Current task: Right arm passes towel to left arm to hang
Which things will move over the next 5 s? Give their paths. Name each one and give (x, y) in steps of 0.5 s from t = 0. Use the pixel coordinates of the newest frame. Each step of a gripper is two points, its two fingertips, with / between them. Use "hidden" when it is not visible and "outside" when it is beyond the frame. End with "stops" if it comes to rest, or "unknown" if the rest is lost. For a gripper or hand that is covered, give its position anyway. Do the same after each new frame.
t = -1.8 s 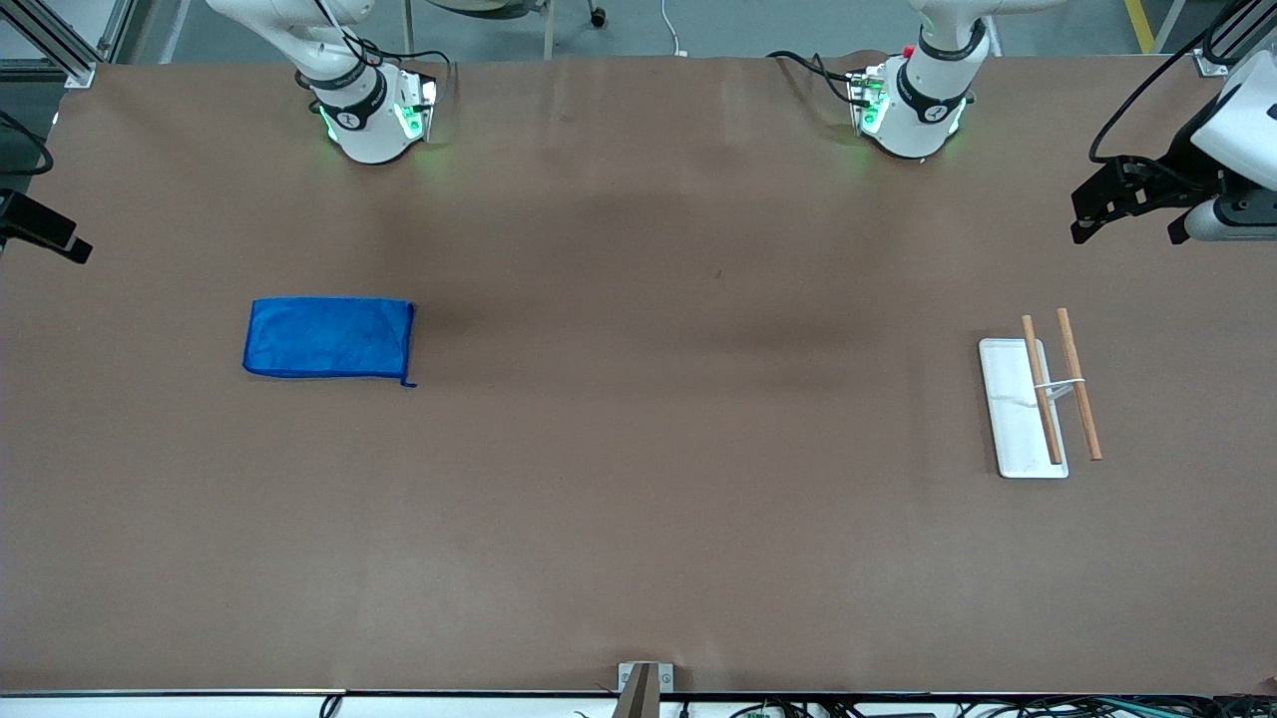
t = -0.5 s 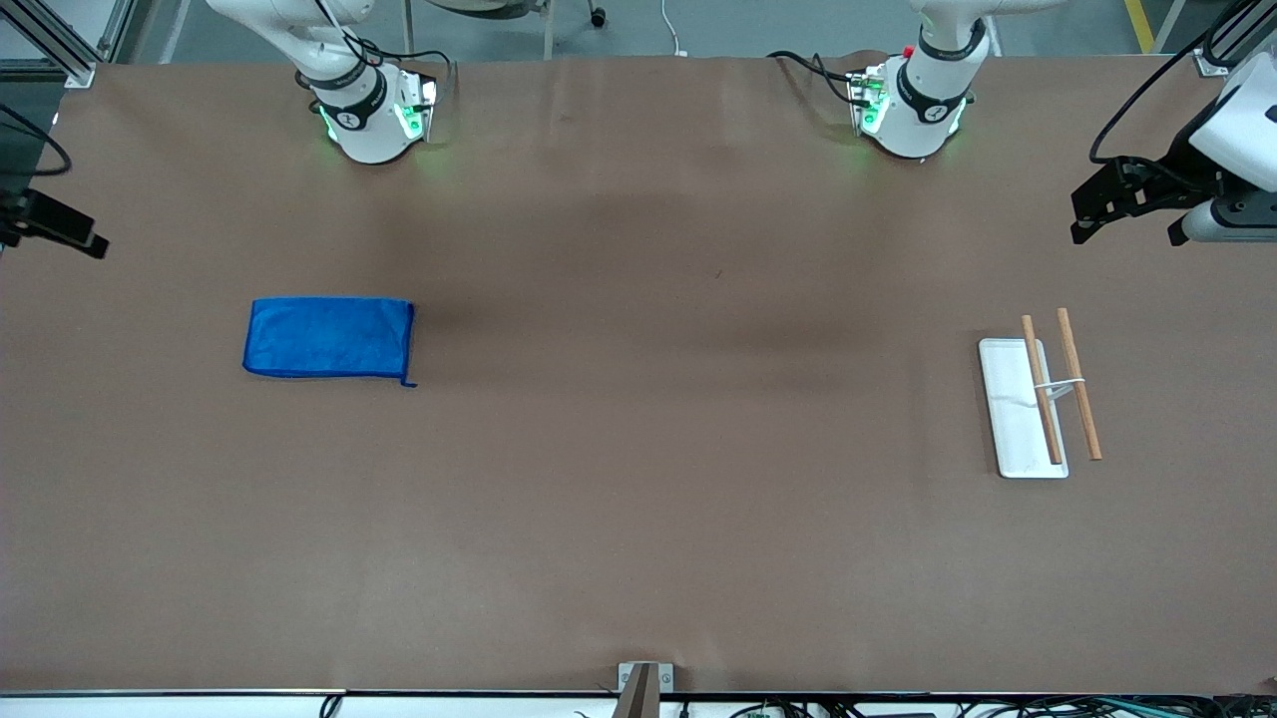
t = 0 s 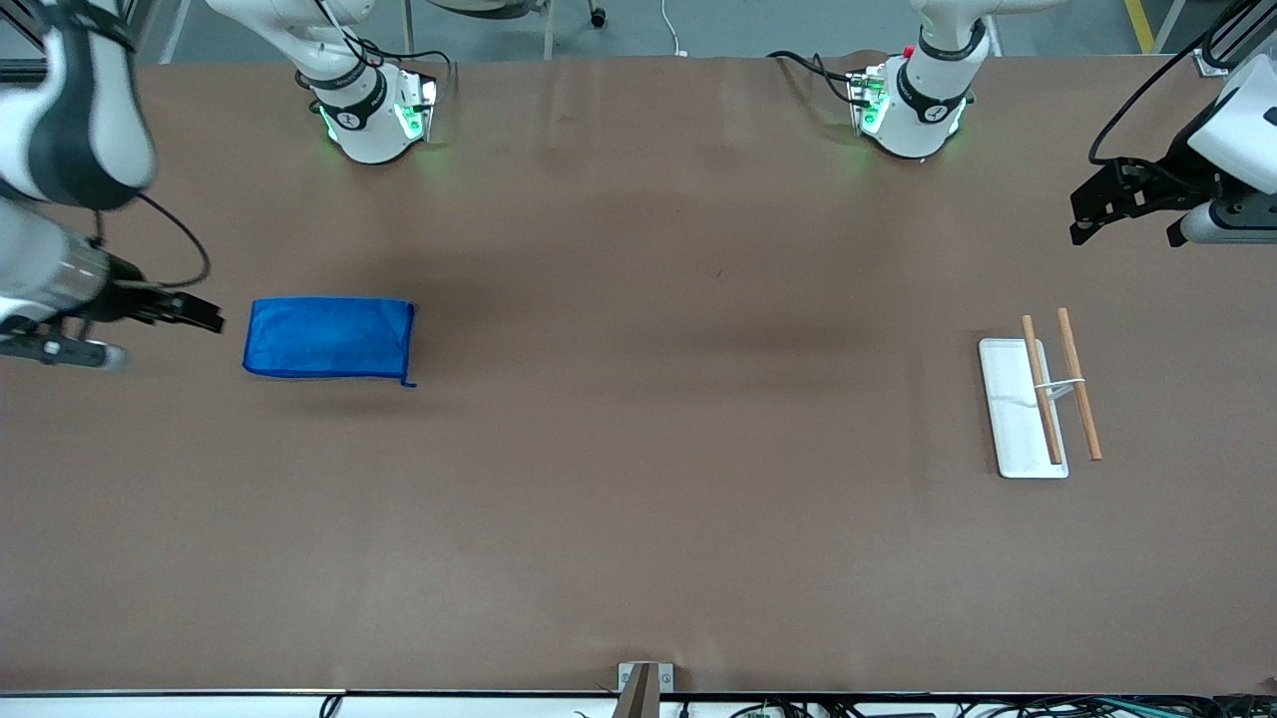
blue towel: (329, 337) (329, 337) (330, 338) (332, 338) (334, 340) (339, 342) (369, 352) (500, 375) (624, 350) (687, 306) (696, 297)
robot's left gripper: (1076, 239)/(1165, 241) (1071, 241)/(1160, 243) (1069, 241)/(1157, 243) (1068, 241)/(1157, 243) (1069, 241)/(1157, 243) (1049, 240)/(1129, 247) (940, 287)/(994, 306) (795, 318)/(829, 349) (726, 324)/(741, 341) (714, 335)/(716, 345) (714, 309)/(711, 313)
robot's right gripper: (157, 318)/(218, 326) (235, 338)/(287, 343) (276, 346)/(322, 348) (293, 338)/(330, 340) (312, 336)/(320, 337) (293, 326)/(297, 326) (343, 343)/(346, 343) (481, 374)/(484, 374) (622, 342)/(624, 341) (680, 299)/(682, 299) (692, 291)/(693, 290)

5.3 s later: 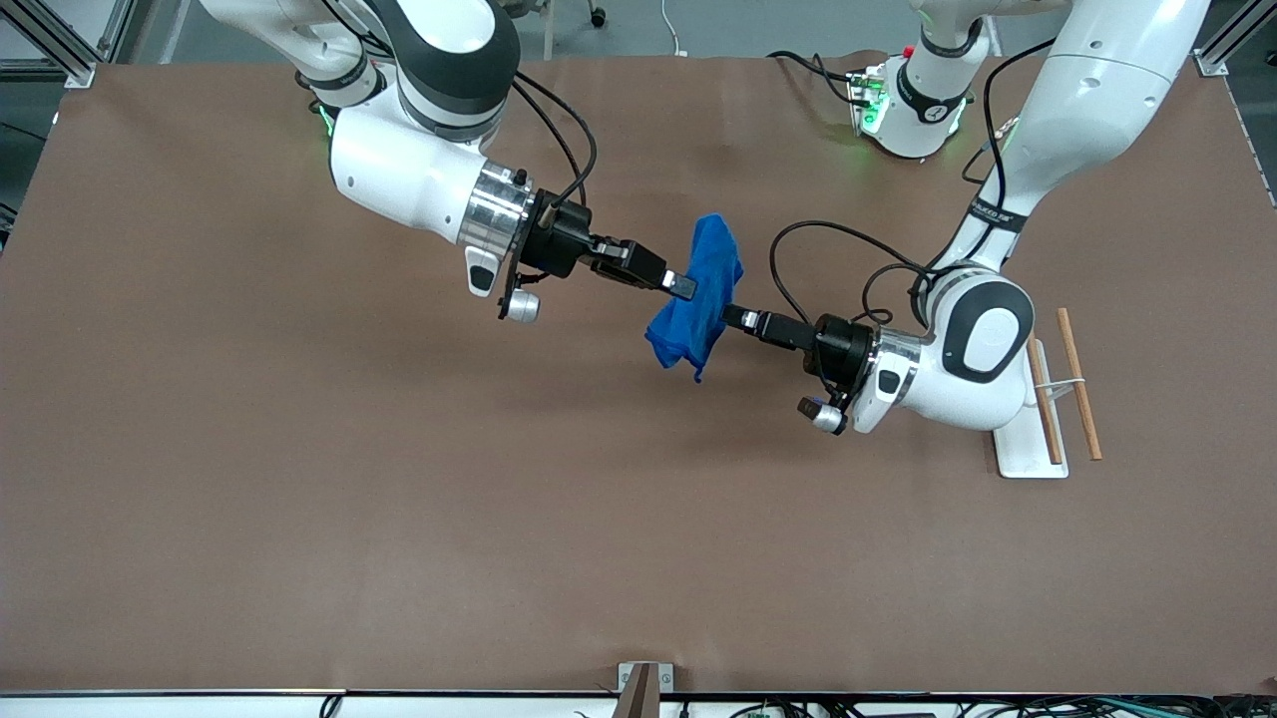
blue towel: (696, 297) (698, 297) (706, 299) (749, 328) (794, 359) (840, 389) (913, 394) (985, 399) (1017, 356) (1043, 375) (1054, 377)
robot's left gripper: (721, 310)/(717, 312) (712, 309)/(709, 309) (725, 319)/(721, 320) (740, 330)/(739, 330) (753, 337)/(753, 337) (818, 351)/(818, 350) (919, 380)/(920, 379) (998, 375)/(999, 373) (1052, 353)/(1052, 352) (1092, 361)/(1093, 360) (1136, 360)/(1136, 360)
robot's right gripper: (692, 291)/(693, 291) (693, 290)/(695, 290) (694, 289)/(696, 289) (695, 289)/(696, 289) (695, 289)/(697, 289) (597, 340)/(623, 336) (397, 386)/(448, 386) (182, 342)/(243, 357) (14, 244)/(82, 265) outside/(47, 254) outside/(56, 247)

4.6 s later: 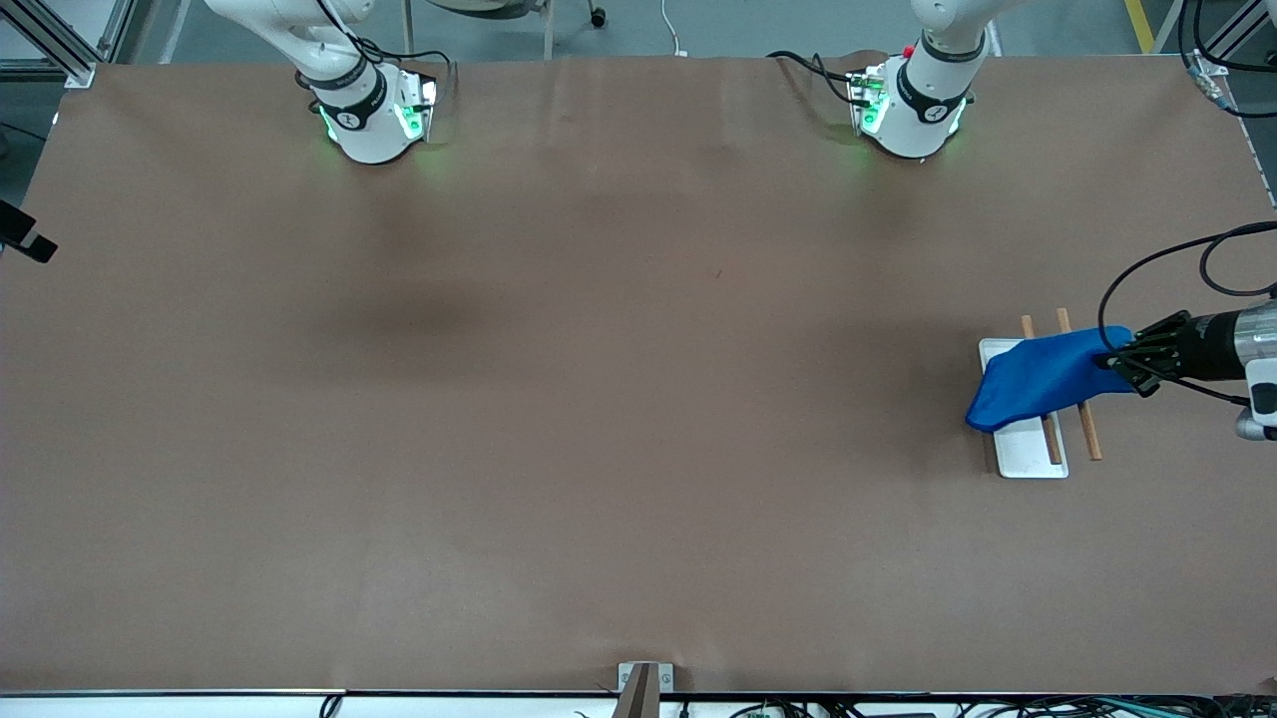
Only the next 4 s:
robot's left gripper: (1098, 362)/(1099, 361) (1137, 360)/(1138, 359) (1146, 354)/(1147, 353) (1148, 363)/(1157, 355) (1180, 378)/(1217, 356) (1202, 392)/(1262, 372) (1171, 328)/(1253, 318) (1152, 256)/(1245, 249) (1091, 223)/(1182, 218)

